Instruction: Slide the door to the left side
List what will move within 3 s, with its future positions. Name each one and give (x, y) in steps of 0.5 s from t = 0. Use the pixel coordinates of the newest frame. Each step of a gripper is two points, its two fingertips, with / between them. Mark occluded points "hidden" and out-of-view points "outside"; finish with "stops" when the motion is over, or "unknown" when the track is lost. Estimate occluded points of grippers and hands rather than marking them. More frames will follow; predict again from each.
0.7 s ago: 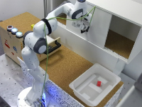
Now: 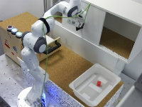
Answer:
white sliding door with black handle: (82, 19) (78, 17) (77, 17) (76, 16) stops
gripper: (79, 23)/(77, 22) (75, 21)/(73, 20) (68, 19)/(66, 18) (64, 19)/(62, 18) (65, 20)/(61, 18) (69, 22)/(62, 19) (71, 21)/(64, 18)

